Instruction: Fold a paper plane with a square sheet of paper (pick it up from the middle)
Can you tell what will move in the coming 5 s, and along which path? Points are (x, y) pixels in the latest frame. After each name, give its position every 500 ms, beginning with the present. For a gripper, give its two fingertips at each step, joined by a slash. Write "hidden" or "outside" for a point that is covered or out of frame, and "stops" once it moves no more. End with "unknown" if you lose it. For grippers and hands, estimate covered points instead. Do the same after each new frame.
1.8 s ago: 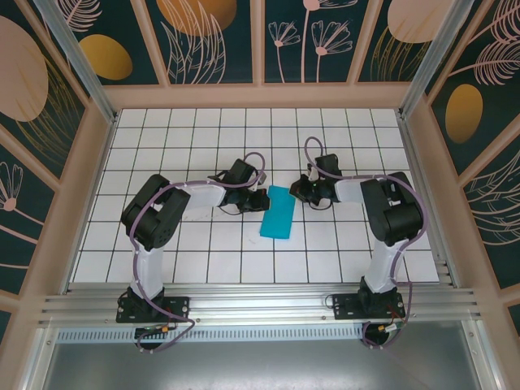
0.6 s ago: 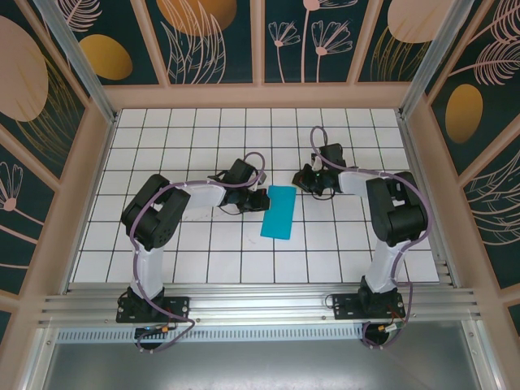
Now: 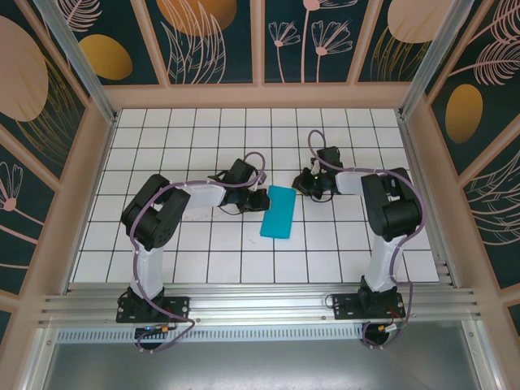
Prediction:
robot's left gripper: (268, 208)/(268, 208) (268, 207)/(268, 207) (268, 207)/(268, 207) (268, 207)/(268, 207) (268, 207)/(268, 207) (268, 207)/(268, 207) (268, 207)/(268, 207) (268, 207)/(268, 207) (268, 207)/(268, 207) (263, 192)/(271, 190) (257, 193)/(267, 188)
robot's right gripper: (293, 186)/(294, 187) (290, 193)/(290, 193) (288, 198)/(289, 199) (286, 217)/(287, 218) (284, 227)/(285, 227) (282, 228)/(283, 229) (284, 231)/(285, 231) (292, 187)/(293, 188) (292, 187)/(293, 188) (293, 173)/(301, 178) (289, 200)/(297, 206)

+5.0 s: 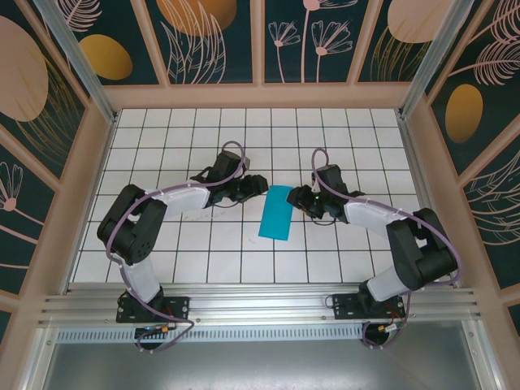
robot's left gripper: (257, 193)/(267, 188) (259, 197)/(269, 191) (260, 197)/(269, 192) (261, 197)/(271, 192) (262, 199)/(272, 194) (258, 209)/(268, 204) (256, 223)/(266, 218) (261, 223)/(269, 219) (266, 217)/(274, 212) (275, 203)/(279, 200) (267, 199)/(268, 198)

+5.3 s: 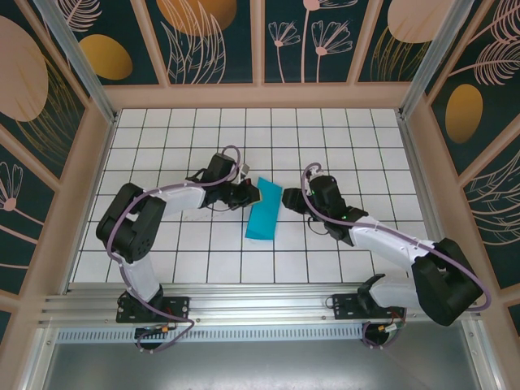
robot's left gripper: (260, 199)/(261, 199) (259, 201)/(259, 201) (260, 200)/(260, 199) (260, 199)/(261, 199) (259, 200)/(262, 198) (236, 189)/(249, 182) (235, 204)/(241, 200) (245, 212)/(248, 210) (250, 215)/(252, 214) (254, 217)/(256, 216) (250, 219)/(252, 218)
robot's right gripper: (286, 193)/(298, 195) (253, 222)/(266, 213) (248, 233)/(260, 221) (253, 226)/(260, 220) (257, 224)/(258, 223) (256, 217)/(257, 217) (259, 215)/(259, 215) (265, 218)/(266, 218) (268, 219)/(268, 219) (269, 220)/(270, 220) (272, 215)/(273, 215)

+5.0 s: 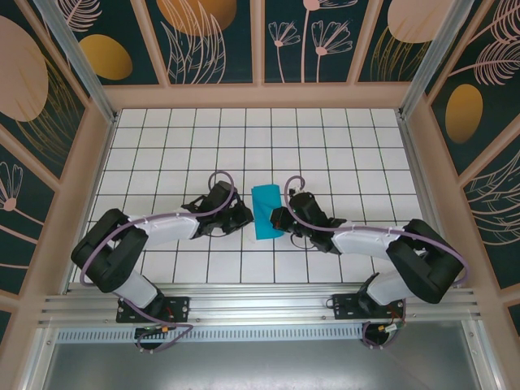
folded teal paper sheet: (268, 211) (260, 210) (257, 213) (259, 212) (262, 211) (265, 210) (264, 210) (263, 206) (265, 205) (269, 207) (270, 206)
robot's left gripper: (250, 219)/(252, 218) (231, 203)/(232, 202) (235, 211)/(237, 210) (242, 225)/(244, 224) (244, 229)/(246, 228) (247, 227)/(248, 226) (247, 226)/(249, 225) (247, 226)/(249, 225) (248, 225)/(250, 224) stops
robot's right gripper: (272, 215)/(273, 215) (257, 205)/(258, 205) (254, 213)/(254, 213) (257, 217)/(257, 217) (259, 222)/(259, 222) (262, 215)/(262, 215) (265, 218)/(265, 218) (263, 211)/(263, 211) (253, 214)/(255, 215) (257, 210)/(269, 212) (267, 224)/(267, 224)

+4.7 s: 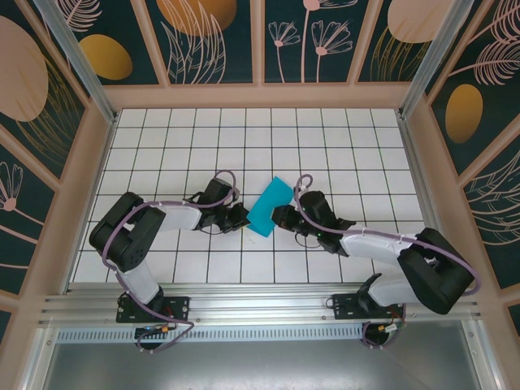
robot's left gripper: (249, 222)/(251, 221) (249, 221)/(251, 220) (249, 221)/(252, 220) (249, 220)/(252, 219) (252, 211)/(256, 209) (257, 203)/(261, 201) (258, 204)/(262, 202) (258, 205)/(262, 203) (258, 206)/(262, 204) (255, 207)/(259, 205) (256, 212)/(259, 211)
robot's right gripper: (272, 213)/(274, 214) (265, 229)/(265, 229) (265, 232)/(265, 232) (253, 218)/(261, 220) (256, 220)/(269, 220) (250, 227)/(266, 224) (250, 222)/(267, 218) (258, 219)/(268, 217) (262, 218)/(263, 218) (269, 220)/(269, 220) (270, 219)/(270, 220)

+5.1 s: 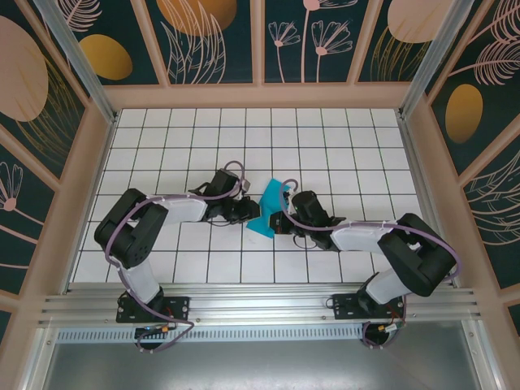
robot's left gripper: (257, 216)/(260, 215) (257, 221)/(261, 220) (257, 221)/(261, 220) (258, 221)/(261, 220) (258, 221)/(261, 219) (258, 220)/(261, 219) (258, 219)/(261, 218) (258, 220)/(261, 219) (257, 219)/(261, 218) (262, 199)/(267, 197) (269, 195)/(273, 192)

